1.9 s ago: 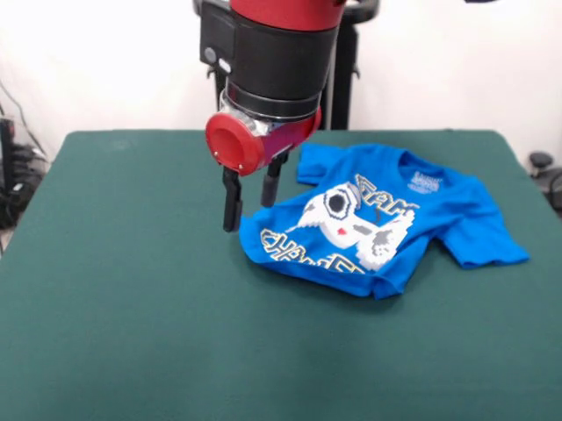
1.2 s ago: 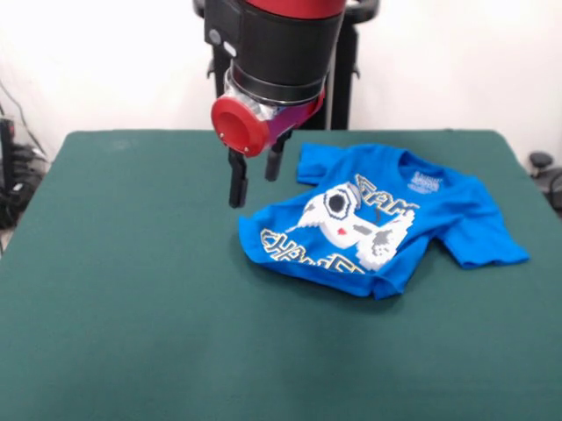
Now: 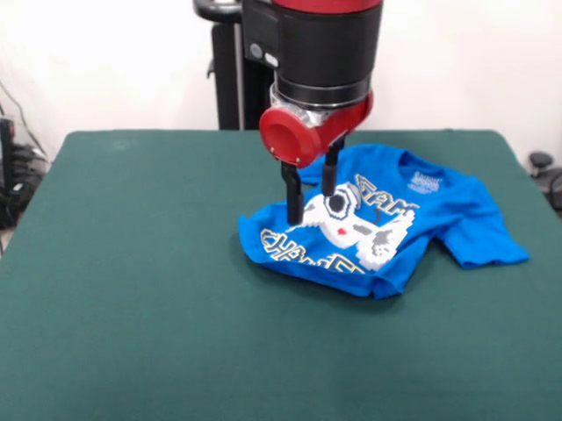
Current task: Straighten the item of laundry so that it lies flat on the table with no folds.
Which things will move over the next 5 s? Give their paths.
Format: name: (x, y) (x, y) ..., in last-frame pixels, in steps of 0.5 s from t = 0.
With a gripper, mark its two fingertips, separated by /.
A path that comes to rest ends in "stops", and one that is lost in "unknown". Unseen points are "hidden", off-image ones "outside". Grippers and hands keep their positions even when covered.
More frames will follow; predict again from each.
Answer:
gripper: (329, 194)/(304, 215) (328, 224)/(305, 246) (327, 264)/(305, 285) (333, 277)/(311, 299) (332, 287)/(311, 309) (332, 289)/(311, 310) (345, 281)/(324, 303) (362, 266)/(342, 289) (362, 260)/(343, 283) (355, 264)/(338, 287) (344, 276)/(342, 279)

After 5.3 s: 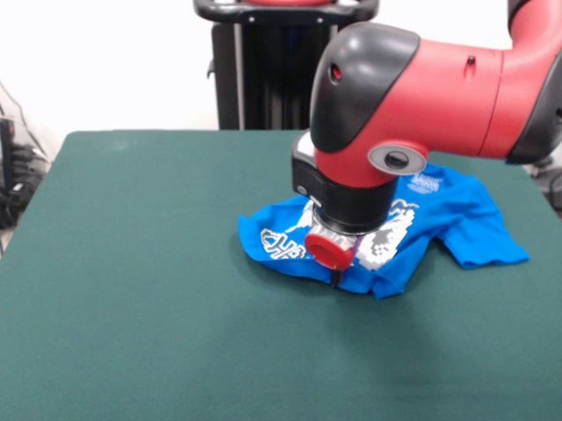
blue printed T-shirt: (384, 220) (384, 220) (384, 220) (382, 220) (380, 220) (379, 223) (378, 229) (373, 235) (366, 239) (362, 242) (362, 245)
gripper: (343, 278)/(343, 278) (344, 278)/(344, 278) (338, 278)/(338, 278) (329, 284)/(329, 284) (318, 281)/(318, 281) (316, 280)/(316, 280) (314, 301)/(314, 301) (303, 309)/(303, 309) (279, 313)/(279, 313) (275, 318)/(275, 318) (280, 325)/(280, 325)

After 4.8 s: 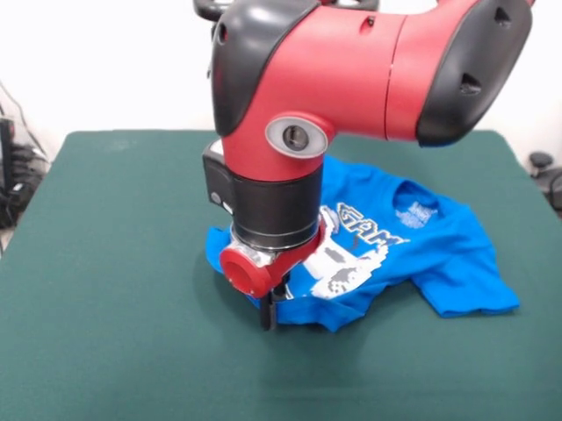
gripper: (277, 322)/(277, 322) (287, 324)/(280, 330) (302, 319)/(278, 343) (318, 320)/(296, 344) (361, 320)/(343, 346) (360, 325)/(347, 352) (338, 321)/(326, 348) (341, 321)/(329, 349) (339, 334)/(339, 334) (343, 334)/(343, 334) (345, 338)/(345, 338)

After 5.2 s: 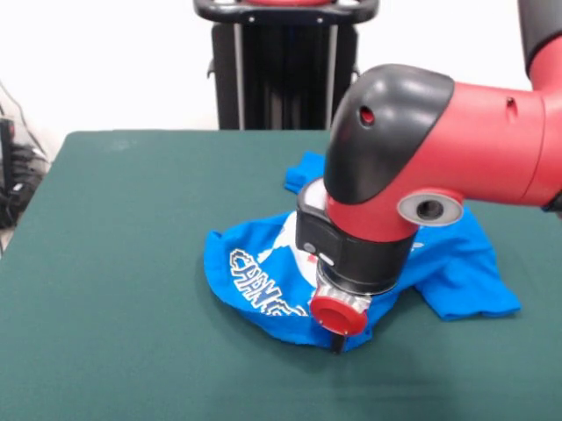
blue printed T-shirt: (363, 253) (357, 271) (357, 275) (359, 277) stops
gripper: (344, 344)/(344, 344) (325, 370)/(325, 370) (333, 377)/(333, 377) (350, 377)/(347, 381) (367, 365)/(351, 394) (383, 367)/(367, 396) (412, 361)/(396, 390) (422, 355)/(406, 385) (423, 337)/(409, 367) (420, 316)/(407, 346) (398, 310)/(387, 339)

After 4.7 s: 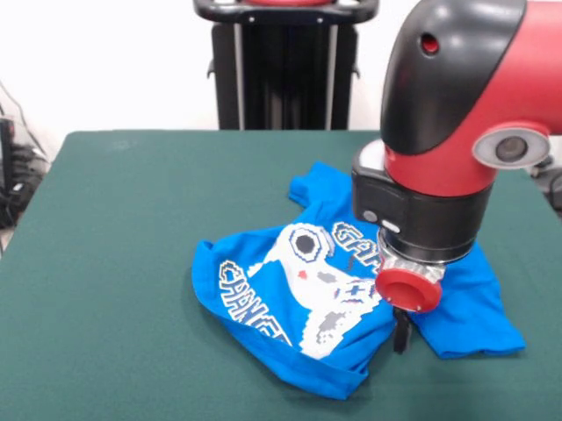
gripper: (422, 314)/(410, 344) (379, 308)/(367, 337) (347, 305)/(334, 334) (326, 295)/(312, 323) (299, 290)/(284, 317) (257, 282)/(238, 308) (223, 264)/(199, 288) (220, 244)/(195, 267) (216, 242)/(190, 265) (198, 242)/(171, 265) (200, 250)/(173, 272)

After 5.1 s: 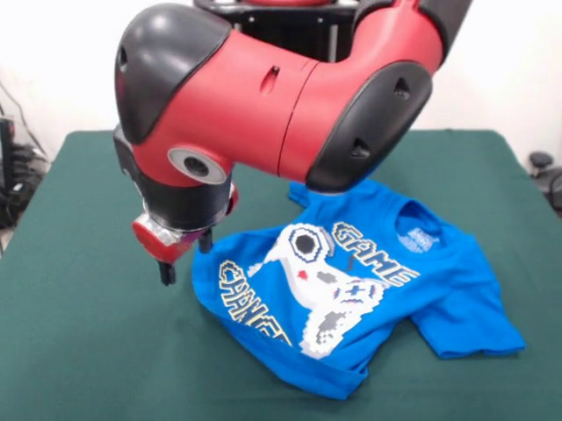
gripper: (203, 253)/(177, 275) (205, 259)/(179, 281) (199, 261)/(175, 283) (201, 261)/(177, 283) (196, 259)/(172, 281) (181, 252)/(157, 274) (185, 253)/(162, 274) (198, 236)/(173, 258) (212, 214)/(183, 236) (240, 229)/(211, 250) (253, 264)/(222, 285)

